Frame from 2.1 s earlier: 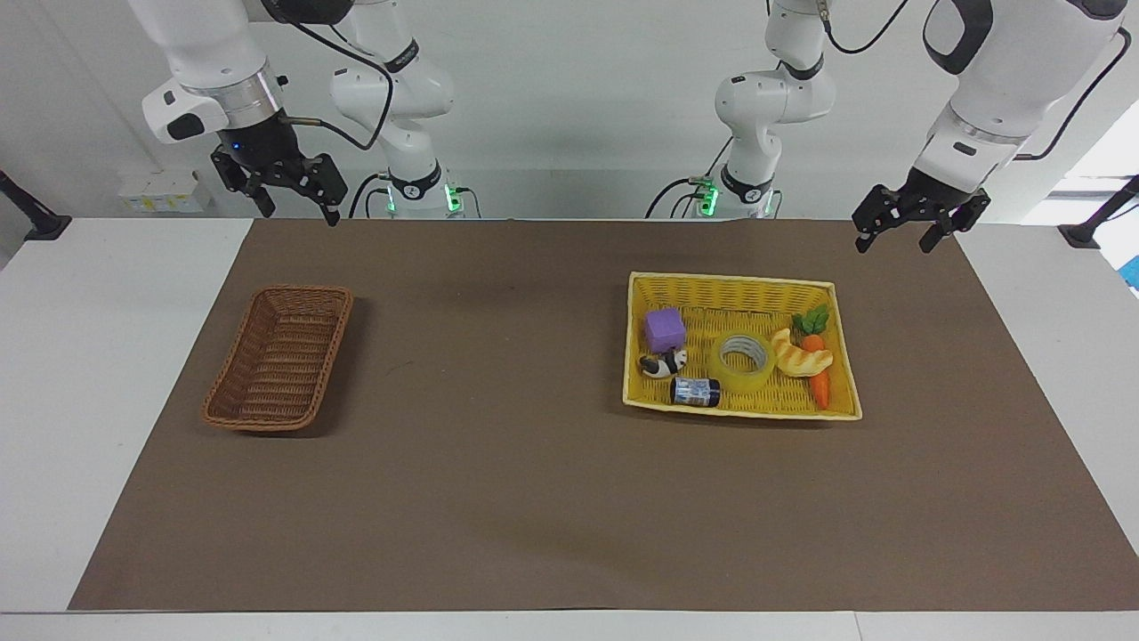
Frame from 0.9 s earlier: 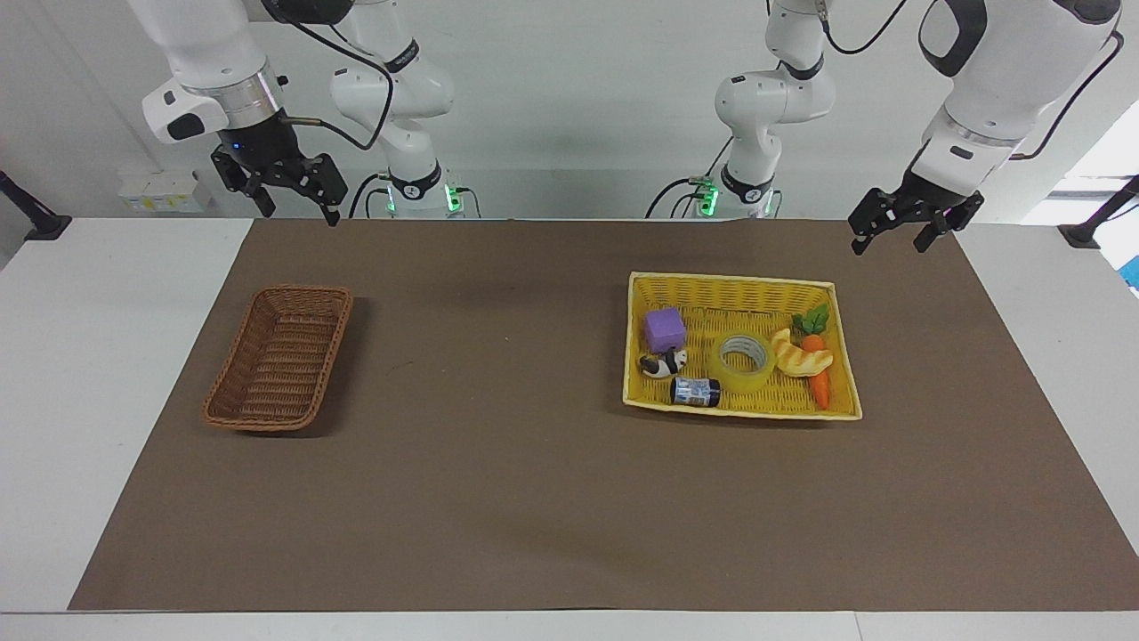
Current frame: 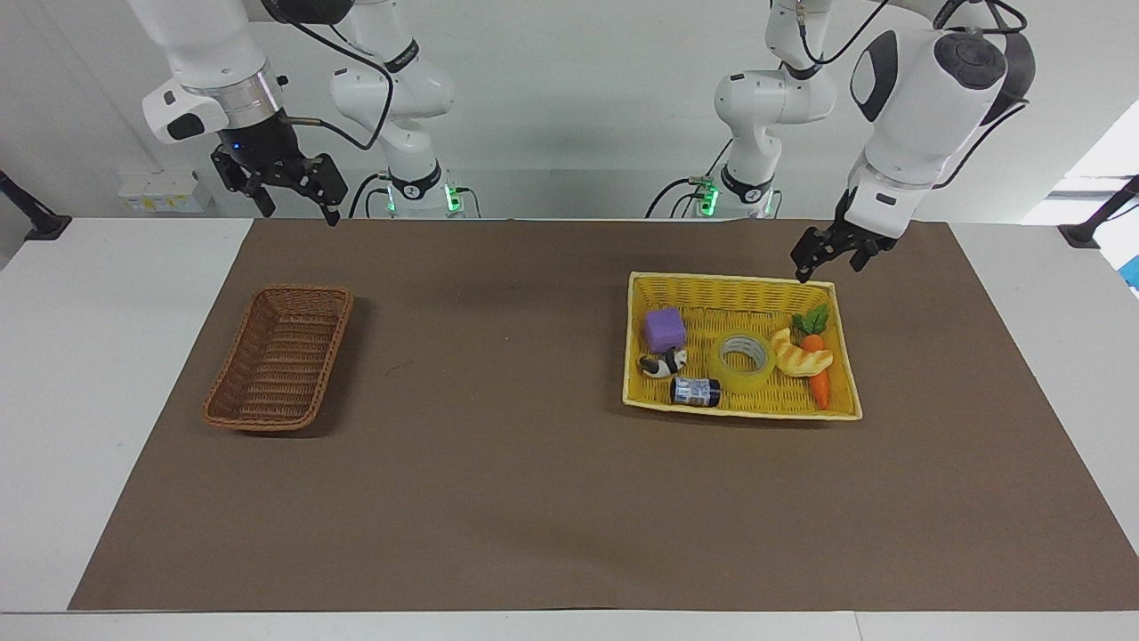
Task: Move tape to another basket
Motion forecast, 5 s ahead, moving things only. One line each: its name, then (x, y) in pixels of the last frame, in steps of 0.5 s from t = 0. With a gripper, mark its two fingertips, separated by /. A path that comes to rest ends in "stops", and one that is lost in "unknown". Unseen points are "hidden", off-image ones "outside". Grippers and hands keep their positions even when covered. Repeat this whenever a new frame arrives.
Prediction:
yellow tape roll: (740, 360) (740, 360) (740, 359) (736, 356) (756, 352) (751, 322) (681, 294) (592, 272) (541, 272) (529, 273) (517, 276)
robot's left gripper: (802, 283)/(852, 271) (771, 317)/(809, 297) (741, 348)/(771, 329) (748, 349)/(756, 344) (771, 344)/(780, 340) (794, 315)/(805, 312) (692, 297)/(704, 297) (603, 277)/(615, 280) (558, 282)/(570, 286) (543, 288)/(555, 293) (530, 284)/(550, 293)
robot's right gripper: (272, 212)/(333, 221) (272, 212)/(333, 221) (268, 211)/(329, 219) (267, 211)/(328, 219) (280, 215)/(340, 220) (354, 252)/(411, 246) (452, 281)/(504, 269) (497, 294)/(542, 280) (497, 295)/(540, 276) (478, 288)/(520, 264) (492, 280)/(510, 271)

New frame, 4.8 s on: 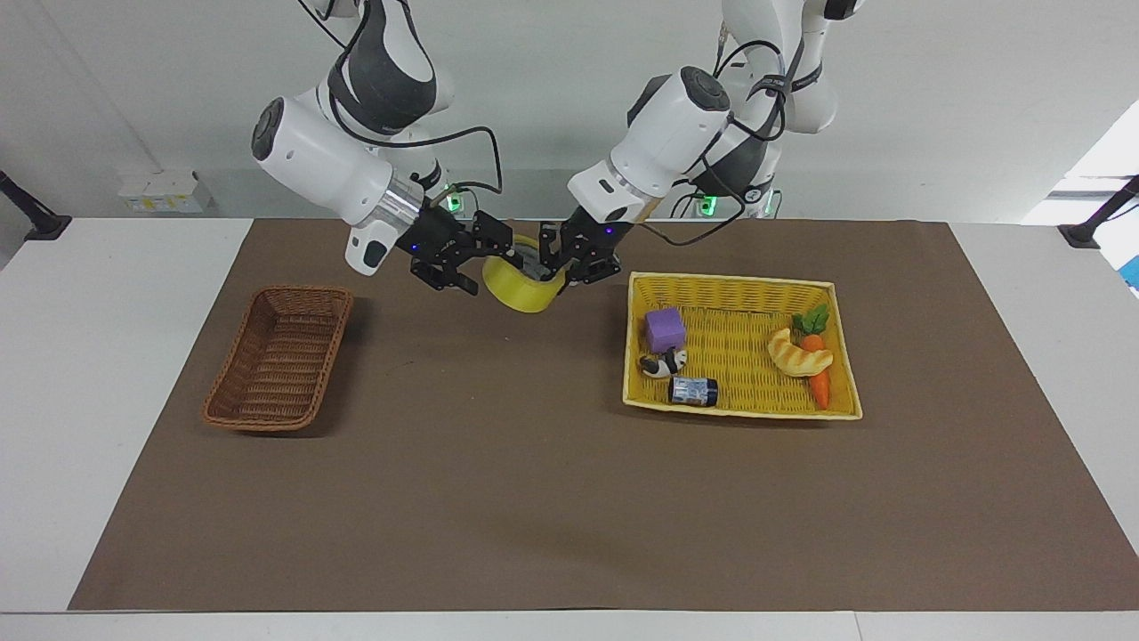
yellow tape roll: (523, 274) (510, 277) (477, 274) (400, 291) (328, 314) (279, 342) (278, 353) (285, 356) (280, 363) stops
robot's left gripper: (538, 288)/(549, 293) (523, 272)/(563, 289) (600, 274)/(646, 287) (725, 307)/(774, 309) (866, 288)/(925, 287) (883, 228)/(945, 226) stops
robot's right gripper: (483, 285)/(518, 264) (496, 278)/(498, 277) (478, 282)/(478, 282) (379, 301)/(379, 301) (283, 337)/(283, 337) (269, 355)/(269, 355) (274, 357)/(275, 357) (269, 357)/(291, 355) (233, 360)/(272, 354) (214, 359)/(272, 359) (256, 303)/(314, 309)

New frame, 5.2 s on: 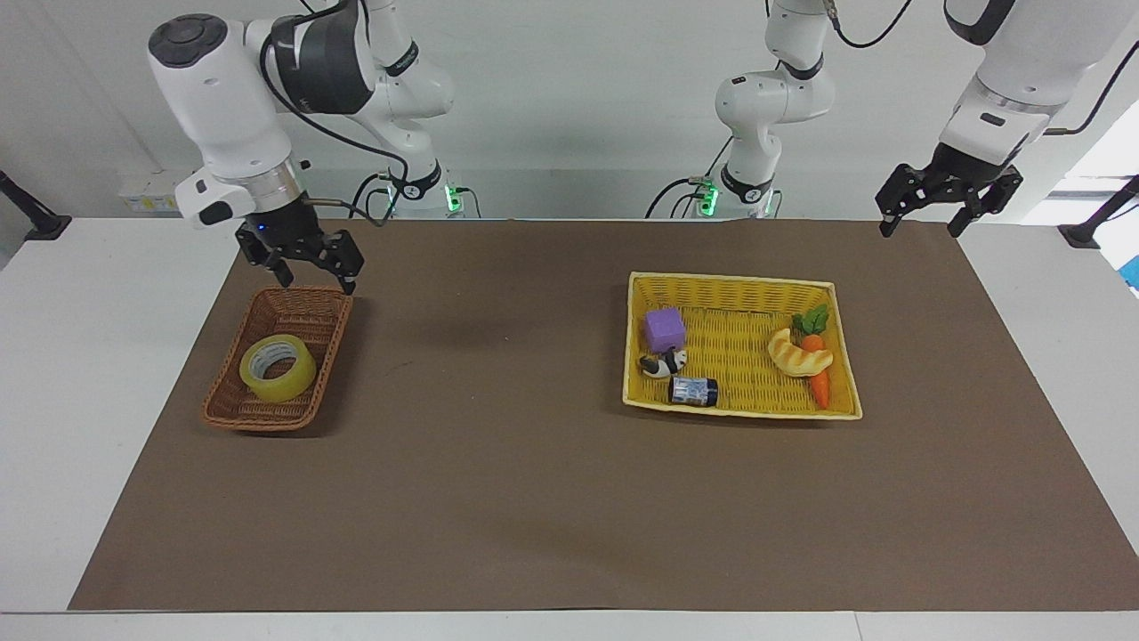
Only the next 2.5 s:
robot's right gripper: (287, 285)/(345, 291) (292, 224)/(354, 230) (276, 202)/(339, 209) (260, 199)/(321, 207) stops

